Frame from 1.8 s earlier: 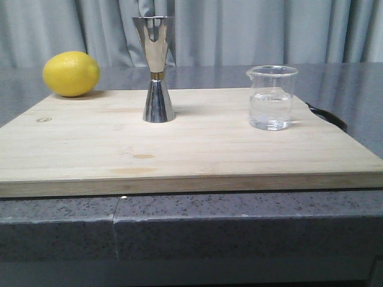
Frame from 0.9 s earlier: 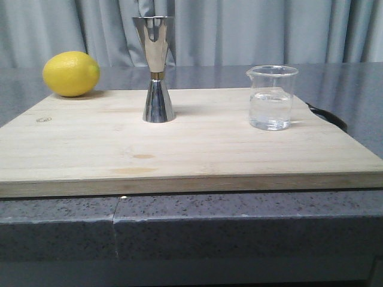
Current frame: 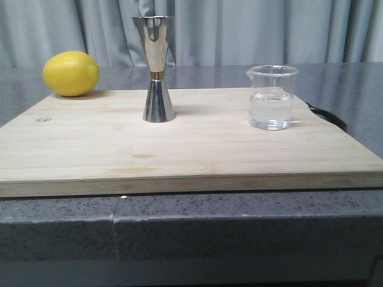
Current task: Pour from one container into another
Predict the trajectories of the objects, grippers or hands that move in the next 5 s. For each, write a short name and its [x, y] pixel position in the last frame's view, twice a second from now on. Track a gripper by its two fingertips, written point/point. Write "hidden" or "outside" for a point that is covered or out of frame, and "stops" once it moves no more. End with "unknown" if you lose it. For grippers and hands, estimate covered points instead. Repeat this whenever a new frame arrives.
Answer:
steel jigger: [157, 69] [157, 69] [157, 69] [157, 69] [157, 69] [157, 69] [157, 69] [157, 69] [157, 69] [157, 69] [161, 49]
robot's left gripper: outside outside outside outside outside outside outside/[18, 9] [76, 53]/[86, 46] [150, 70]/[160, 72] [172, 49]/[180, 50] [175, 39]/[180, 38]

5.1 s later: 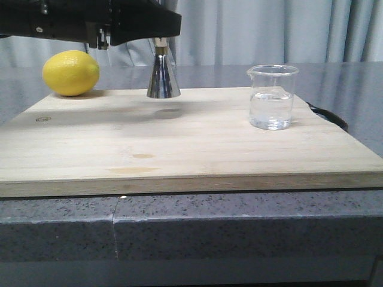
steel jigger: [162, 44] [162, 0] [148, 1] stops
small glass beaker: [272, 97] [272, 97] [272, 97] [272, 97] [272, 97] [272, 97] [276, 95] [279, 92] [271, 1] hidden hidden
robot's left gripper: [176, 26]/[181, 24] outside outside stops
robot's right gripper: outside outside [328, 11]/outside [272, 42]/[328, 40] [245, 89]/[296, 82] [241, 98]/[291, 90] [242, 101]/[278, 94] [248, 102]/[275, 97] [246, 11]/[274, 9] outside outside

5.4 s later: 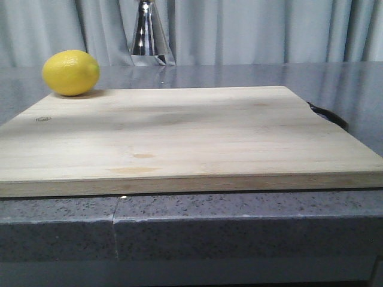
robot's right gripper: outside outside outside outside outside outside outside outside outside [287, 18]/[316, 19] [256, 67]/[282, 65]

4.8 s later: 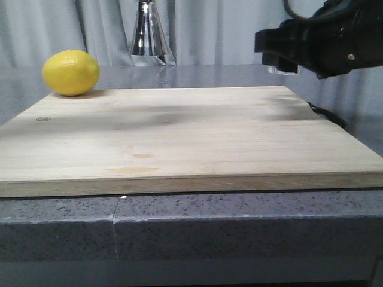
steel jigger: [147, 0] [147, 0] [147, 0] [147, 0] [147, 0] [147, 0] [153, 28] [160, 55] [161, 63] [160, 67] [156, 68]
small glass beaker: [284, 49] [269, 70] [261, 80] stops
robot's left gripper: outside outside outside outside outside outside outside [178, 35]/[183, 36] [179, 48]/[184, 49] [178, 48]/[184, 49] [142, 63]/[151, 69]
robot's right gripper: [266, 56]/[293, 57] [244, 77]/[269, 73] [239, 87]/[263, 82] [235, 96]/[270, 87] [302, 87]/[347, 81] [355, 41]/outside stops

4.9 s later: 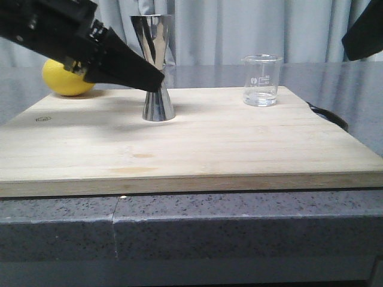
robot's left gripper: [157, 74]/[166, 79] outside outside outside outside stops
robot's right gripper: [357, 43]/outside [363, 49]/outside outside outside stops

